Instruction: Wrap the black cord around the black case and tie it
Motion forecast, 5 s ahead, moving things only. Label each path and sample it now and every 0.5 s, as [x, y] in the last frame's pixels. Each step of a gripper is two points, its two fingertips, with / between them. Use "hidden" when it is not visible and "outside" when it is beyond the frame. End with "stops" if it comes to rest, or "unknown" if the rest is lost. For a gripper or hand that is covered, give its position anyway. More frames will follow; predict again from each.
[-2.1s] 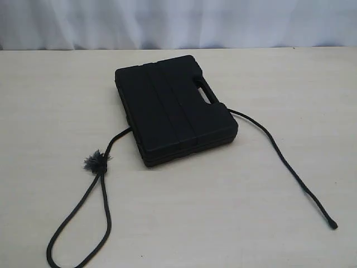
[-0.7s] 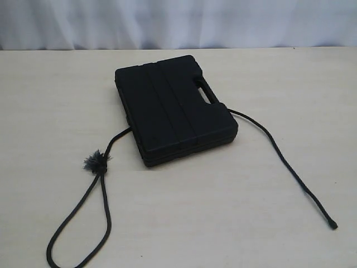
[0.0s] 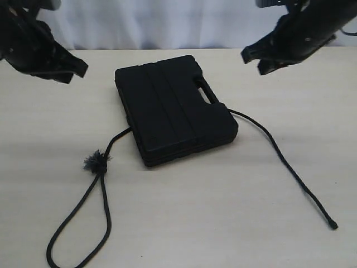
black plastic case: [175, 110] [175, 110] [178, 108] [182, 105] [205, 89] [206, 86] [199, 91] [192, 97] stops
black cord: [128, 131] [128, 131] [131, 133] [133, 135] [141, 134] stops
robot's left gripper: [70, 79]/[70, 79] [71, 96]/[88, 102] [89, 93]/[104, 101] [90, 95]/[105, 104] [115, 98]/[128, 106] [138, 94]/[148, 103] [148, 72]/[157, 82] [147, 71]/[157, 82] [148, 71]/[157, 81] stops
robot's right gripper: [259, 70]/[264, 69] [204, 82]/[220, 79] [202, 96]/[216, 90] [206, 92]/[212, 90] [206, 43]/[217, 39] [187, 53]/[198, 48] [172, 70]/[185, 63] [176, 54]/[205, 38] [254, 93]/[294, 66] [237, 138]/[271, 112] [205, 115]/[234, 91]

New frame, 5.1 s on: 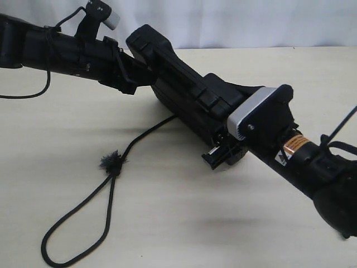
black plastic case: [192, 96] [191, 94] [198, 92] [199, 91] stops
black cord: [142, 136] [142, 135] [142, 135] [142, 135] [142, 137] [138, 138] [133, 133] [139, 113] [171, 111] [173, 108] [173, 97]
robot's left gripper: [148, 69]/[158, 79] [148, 69]/[158, 79] [110, 76]/[120, 85] [96, 140]/[97, 142] [108, 157]/[125, 167] [106, 170]/[120, 179] [108, 147]/[114, 150] [93, 124]/[100, 120] [108, 77]/[109, 68] [107, 80]/[107, 71] [109, 69]/[108, 60]
robot's right gripper: [198, 112]/[227, 89] [190, 109]/[217, 89] [201, 99]/[229, 83] [202, 97]/[231, 83] [202, 98]/[231, 83] [202, 98]/[231, 83] [202, 98]/[231, 83] [206, 96]/[234, 82] stops

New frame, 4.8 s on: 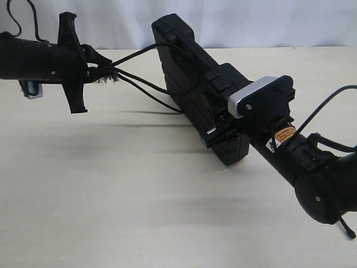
black cord: [173, 98] [174, 99] [176, 105] [176, 108] [176, 108] [176, 106] [176, 104] [174, 99] [177, 112] [157, 105] [152, 103]
robot's left gripper: [112, 72]/[110, 63] [110, 69]/[109, 61] [127, 77]/[127, 68] [117, 77]/[118, 68] [114, 77]/[115, 68] [129, 78]/[127, 69] [127, 73]/[123, 66] [113, 68]/[107, 62] [129, 95]/[123, 89] [111, 81]/[117, 75] [109, 78]/[116, 74]

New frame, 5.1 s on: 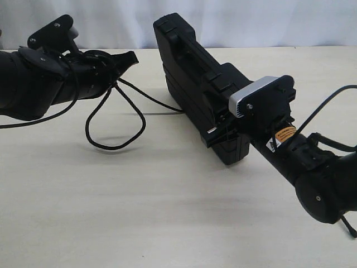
black cord: [152, 103] [159, 106] [159, 109] [152, 112] [144, 116] [142, 117] [140, 122] [139, 143] [142, 145] [156, 113] [176, 108]
robot's left gripper: [109, 78]/[116, 74] [133, 94]/[141, 95] [134, 100]/[158, 106] [101, 94]/[118, 114] [91, 120]/[73, 135] [119, 137]/[100, 147] [124, 160]/[103, 168] [122, 194]/[98, 198] [100, 207]/[97, 207] [84, 102]/[86, 104] [128, 114]/[131, 115]

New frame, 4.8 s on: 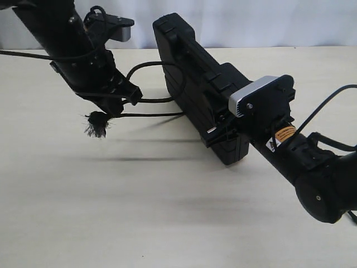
black plastic case: [202, 90] [202, 90] [200, 91] [194, 93] [190, 95] [190, 95] [190, 95] [190, 95] [172, 120] [161, 137] [162, 138]
black cord: [173, 109] [182, 105] [194, 103] [204, 103] [204, 103] [204, 103] [204, 103] [204, 104] [212, 106] [218, 107] [218, 107]
robot's left gripper: [118, 113]/[121, 114] [144, 96]/[147, 96] [185, 84]/[187, 84] [172, 80]/[175, 81] [172, 79]/[175, 80] [172, 79]/[174, 80] [172, 79]/[174, 80] [172, 79]/[174, 80] [120, 94]/[137, 113] [126, 93]/[136, 115] [158, 100]/[167, 122]
robot's right gripper: [204, 98]/[232, 84] [204, 98]/[232, 84] [203, 100]/[231, 85] [195, 105]/[222, 87] [196, 121]/[231, 97] [230, 51]/[270, 42] [208, 21]/[241, 14] [204, 55]/[223, 48] [215, 50]/[216, 49] [206, 55]/[208, 54] [205, 55]/[207, 55]

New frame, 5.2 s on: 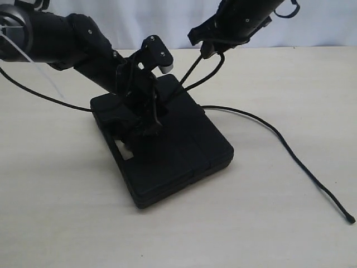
black plastic case: [162, 138] [161, 138] [163, 139] [163, 139] [168, 139] [172, 139] [175, 136] [177, 132] [178, 129] [180, 128] [182, 126]
black cord: [218, 107] [218, 107] [224, 112] [223, 107] [214, 103] [207, 100] [205, 94] [207, 87] [208, 87] [208, 85] [208, 84]
robot's left gripper: [165, 109]/[167, 113] [158, 116]/[158, 118] [176, 123]/[176, 125] [174, 117]/[174, 120] [183, 123]/[183, 126] [176, 103]/[176, 106] [177, 90]/[177, 93] [174, 80]/[174, 82] [176, 69]/[176, 71] [181, 65]/[181, 67] [173, 60]/[173, 62]
robot's right gripper: [201, 55]/[214, 52] [292, 87]/[317, 80] [290, 173]/[311, 165] [299, 161]/[301, 160] [251, 87]/[253, 88] [232, 65]/[234, 66] [221, 61]/[223, 62] [228, 59]/[229, 60] [240, 43]/[241, 45] [224, 43]/[225, 45] [229, 71]/[230, 72]

